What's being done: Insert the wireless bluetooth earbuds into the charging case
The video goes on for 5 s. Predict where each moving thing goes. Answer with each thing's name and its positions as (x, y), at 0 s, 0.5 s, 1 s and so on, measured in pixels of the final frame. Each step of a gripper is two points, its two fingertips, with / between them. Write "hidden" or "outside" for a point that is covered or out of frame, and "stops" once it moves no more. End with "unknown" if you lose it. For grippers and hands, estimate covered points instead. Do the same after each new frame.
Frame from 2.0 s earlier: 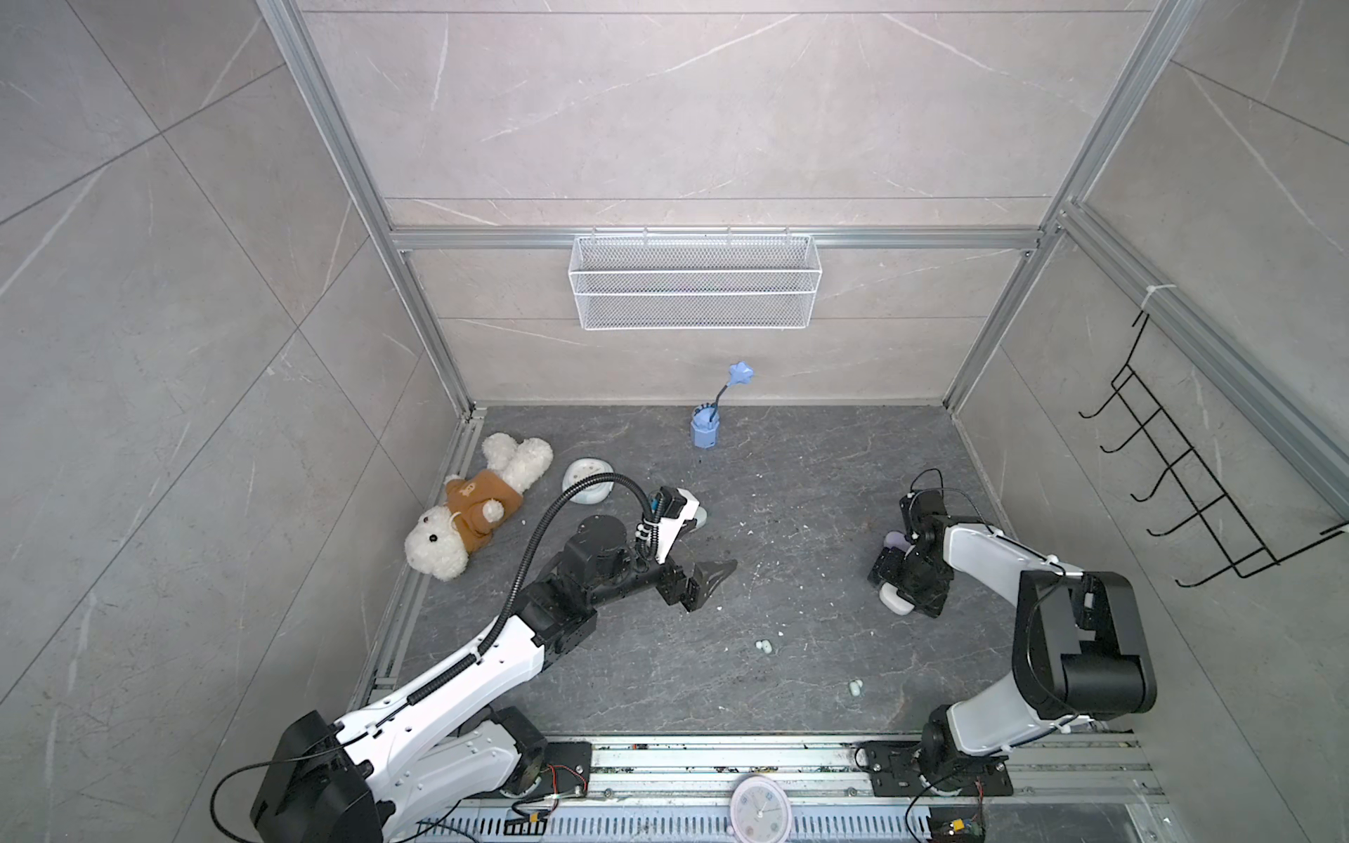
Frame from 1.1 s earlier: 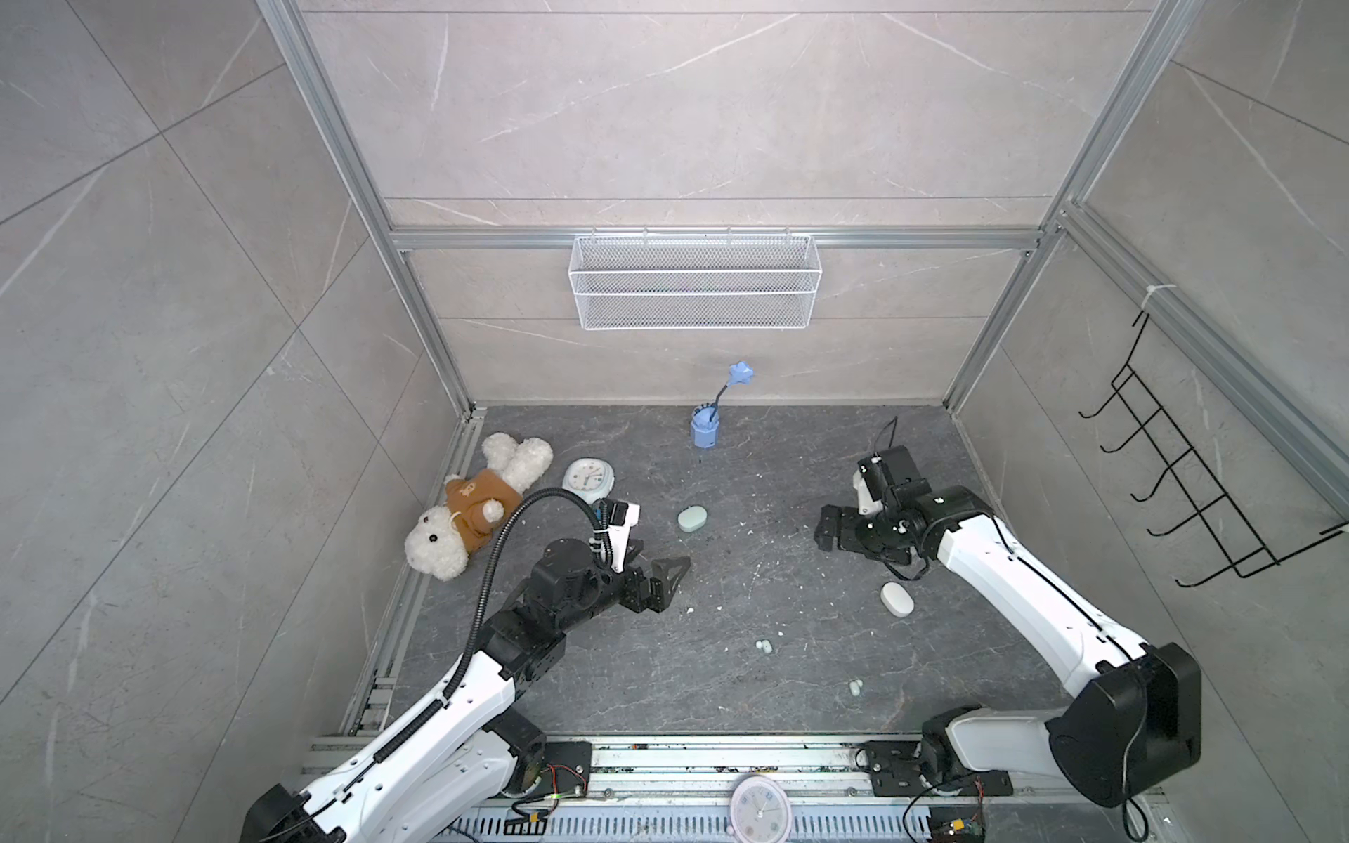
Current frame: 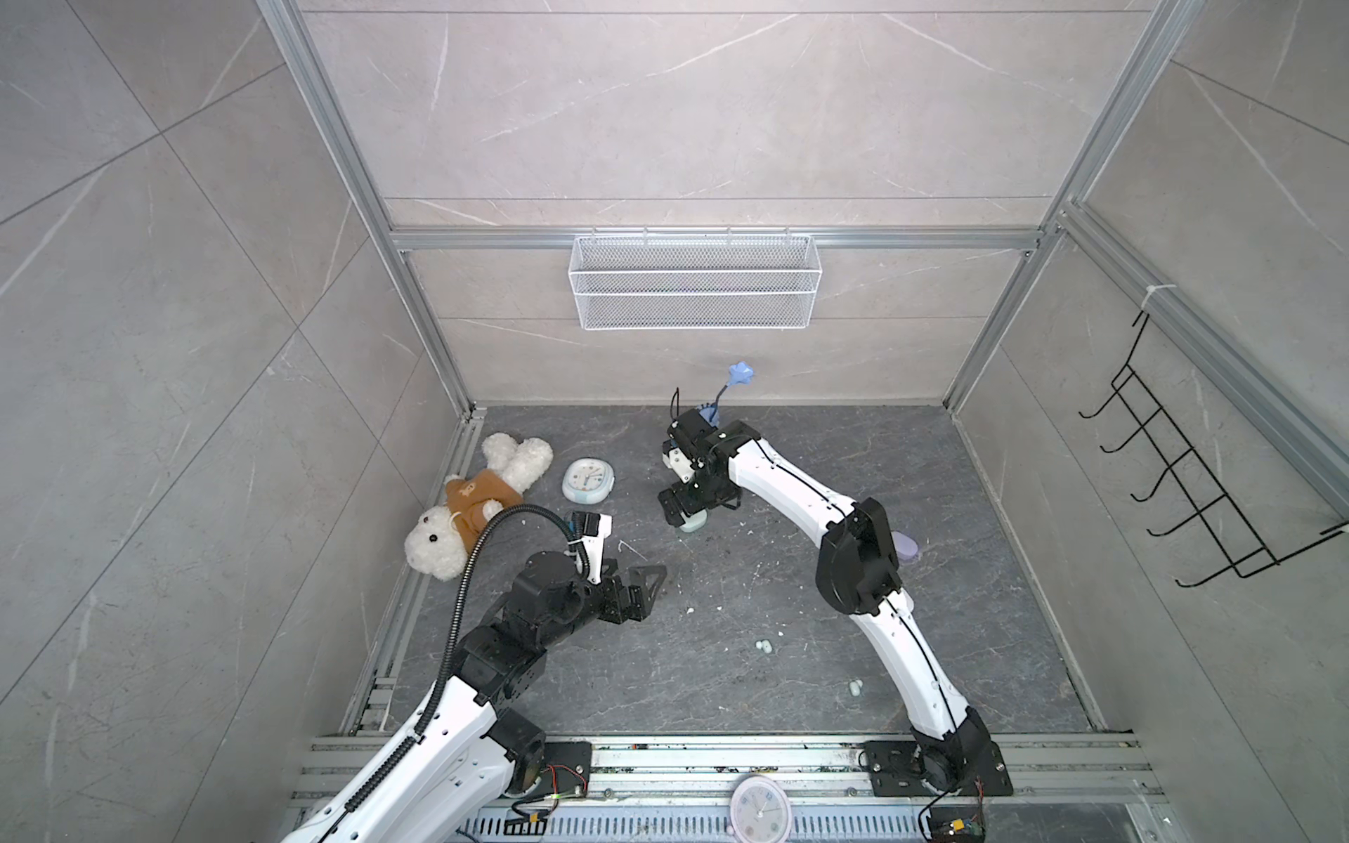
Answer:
mint green charging case: (691, 518) (691, 518) (691, 518) (691, 518) (691, 518) (691, 518) (691, 518) (691, 518) (691, 518) (693, 507) (703, 487)
robot's right gripper: (670, 520)/(709, 500) (670, 521)/(705, 502) (676, 524)/(705, 508) (677, 527)/(706, 511) (678, 528)/(705, 513) (675, 516)/(706, 501) (676, 519)/(709, 503) (677, 524)/(705, 510) (678, 522)/(703, 510) (679, 515)/(705, 504) (689, 487)/(718, 479)

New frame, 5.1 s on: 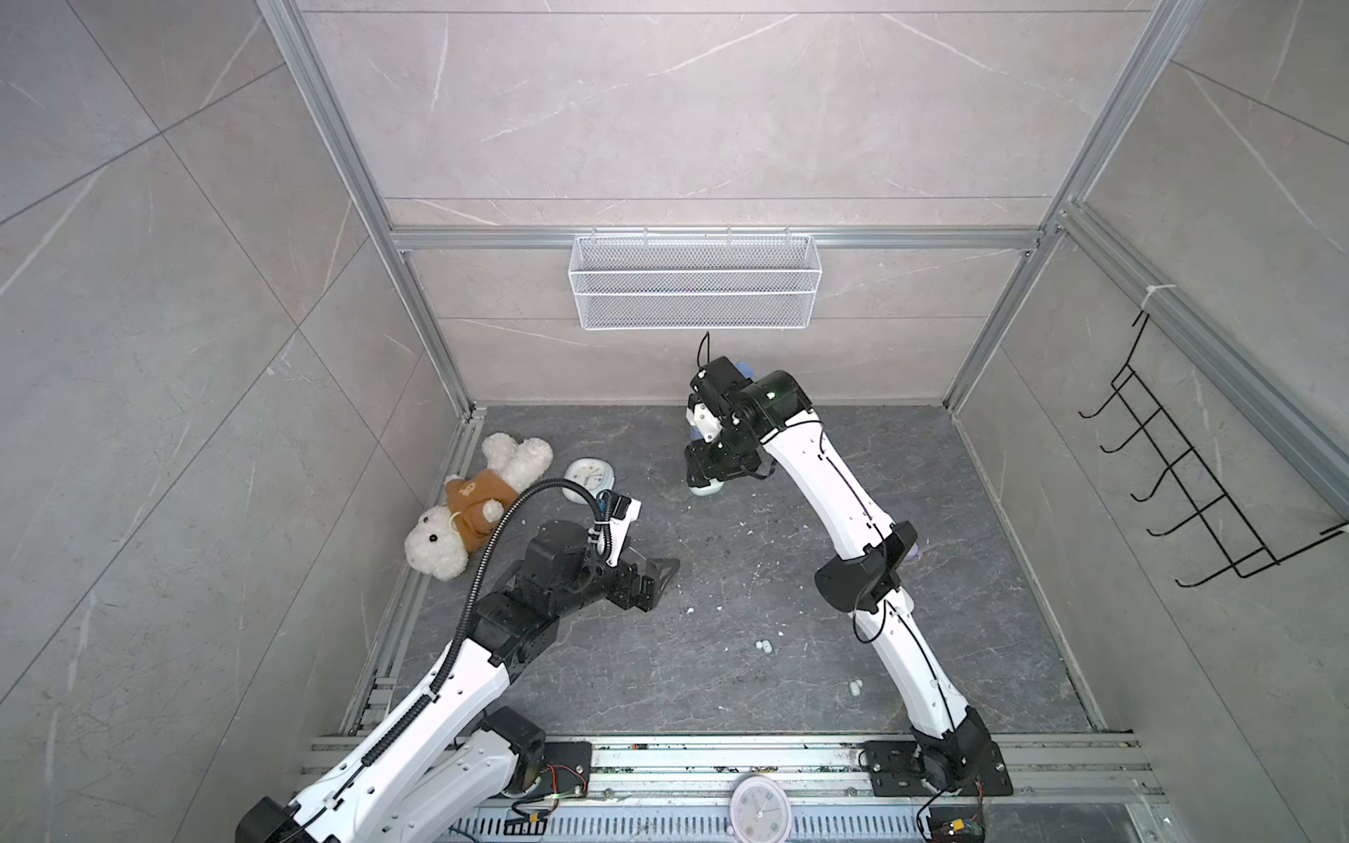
mint green charging case: (706, 483) (736, 484) (763, 514) (766, 547) (757, 558) (752, 562) stops
robot's left gripper: (633, 541)/(679, 565) (655, 539)/(697, 575) (705, 545)/(734, 602) (734, 537)/(754, 597) (740, 547)/(755, 599) (748, 556)/(758, 596) (753, 558)/(760, 593) (755, 558)/(760, 588) (755, 560)/(759, 589) (755, 567)/(758, 595) (752, 573)/(757, 601)
robot's right gripper: (691, 481)/(720, 474) (710, 463)/(742, 459) (756, 503)/(789, 504) (753, 545)/(780, 553) (743, 548)/(766, 557) (740, 551)/(762, 560) (739, 554)/(760, 563) (738, 555)/(759, 564) (738, 556)/(758, 565) (734, 556)/(758, 567) (756, 538)/(791, 555)

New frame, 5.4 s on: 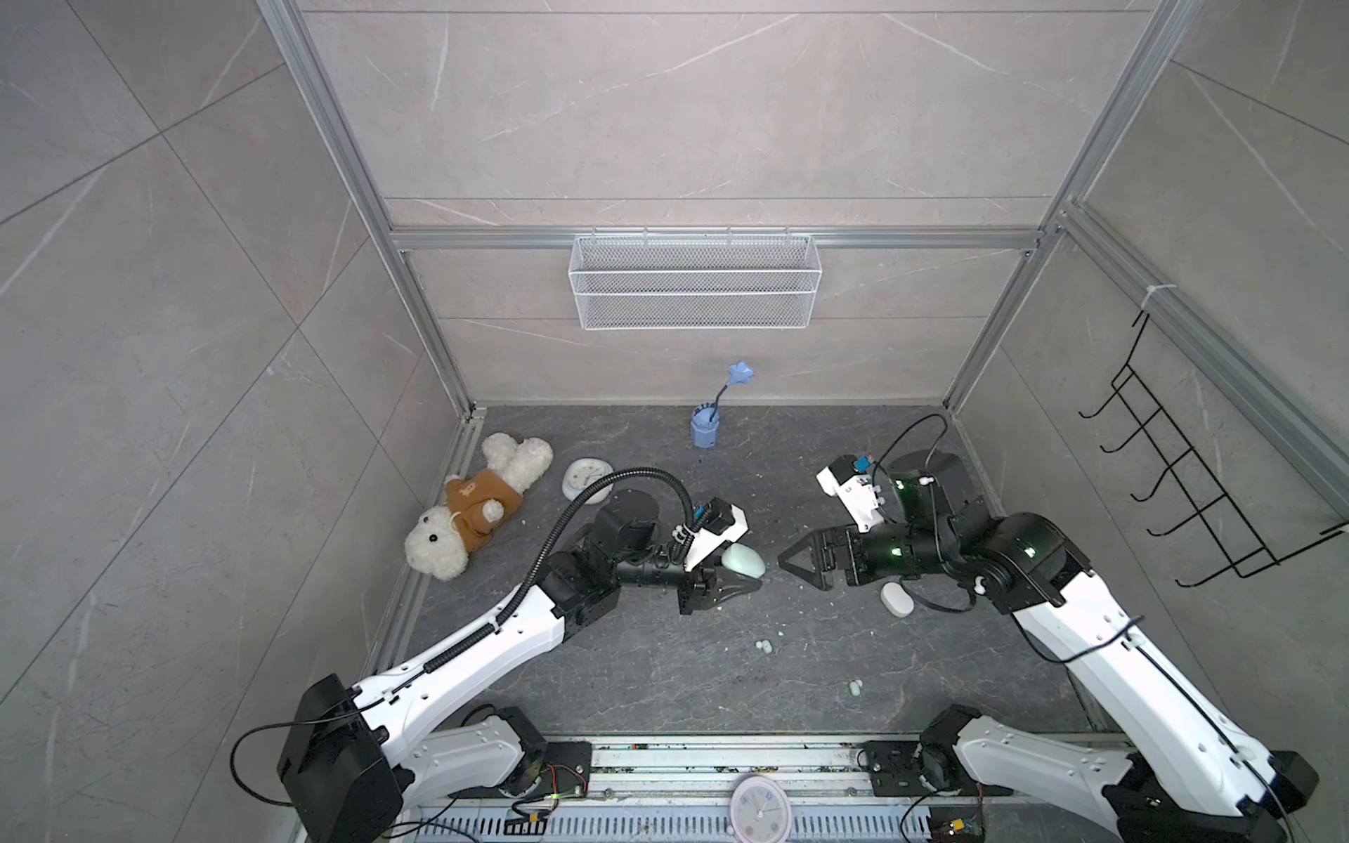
robot's right gripper: (780, 563)/(820, 552) (754, 592)/(789, 552) (756, 581)/(794, 542) (757, 577)/(797, 538) (763, 561)/(808, 524) (762, 558)/(808, 522) (754, 586)/(791, 545) (744, 597)/(778, 554) (753, 576)/(794, 534) (759, 554)/(806, 517) (764, 560)/(811, 529)

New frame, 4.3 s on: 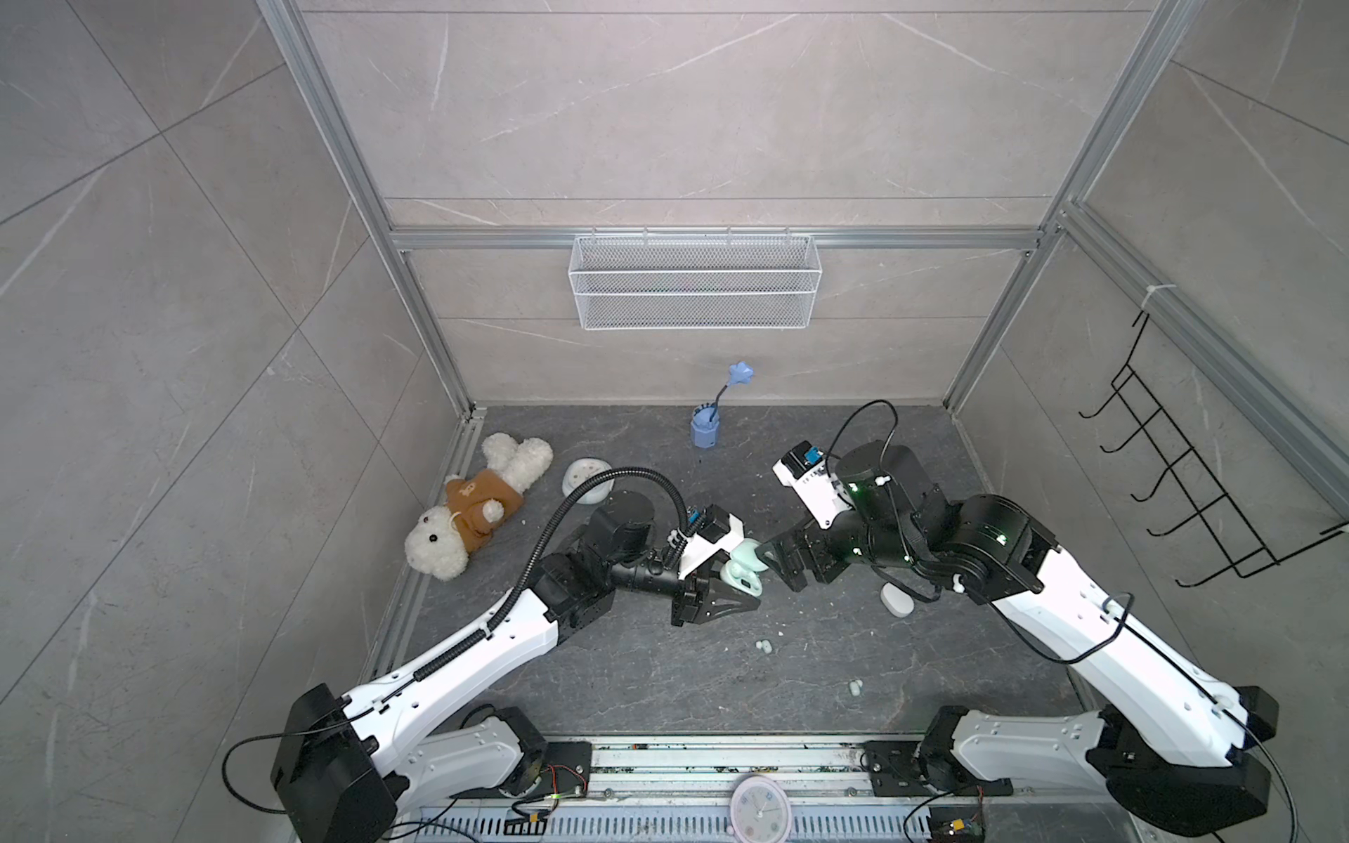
mint green earbud: (856, 687) (856, 687) (856, 687) (856, 687) (856, 687) (835, 671) (822, 662) stops
robot's right gripper: (759, 552)/(805, 515) (759, 556)/(806, 522) (807, 550)/(858, 541) (829, 647)/(882, 677) (815, 658)/(862, 696) (795, 634)/(838, 672) (783, 623)/(825, 659) (776, 614)/(819, 646) (784, 627)/(831, 656) (778, 628)/(825, 656) (772, 625)/(818, 653)

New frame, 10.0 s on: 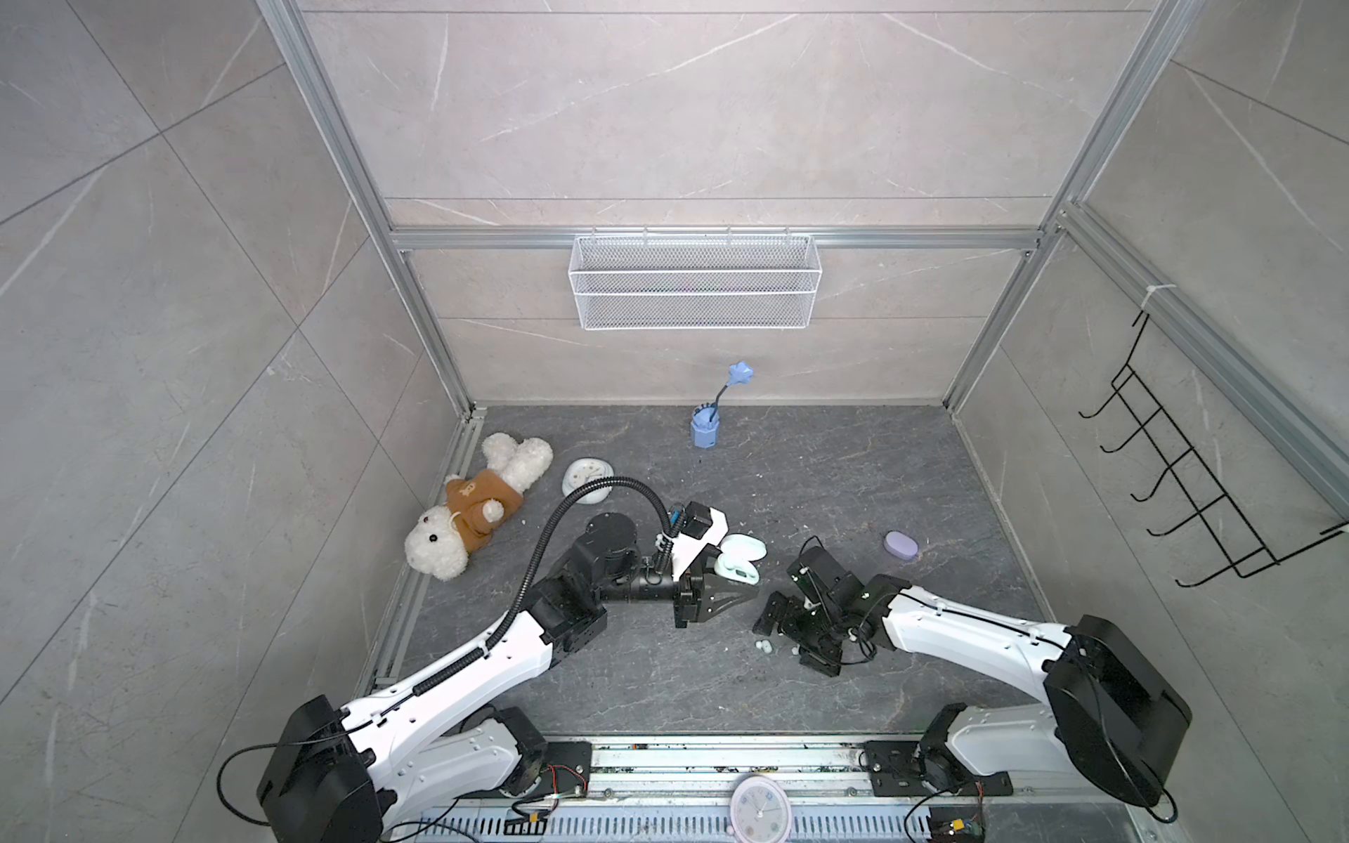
robot's right gripper: (754, 630)/(800, 660) (757, 614)/(801, 644) (754, 614)/(801, 638) (750, 626)/(797, 639) (736, 629)/(783, 638) (739, 640)/(788, 647) (767, 641)/(820, 649) (782, 658)/(837, 664) (787, 657)/(843, 662) (804, 662)/(863, 666) (813, 655)/(872, 664)

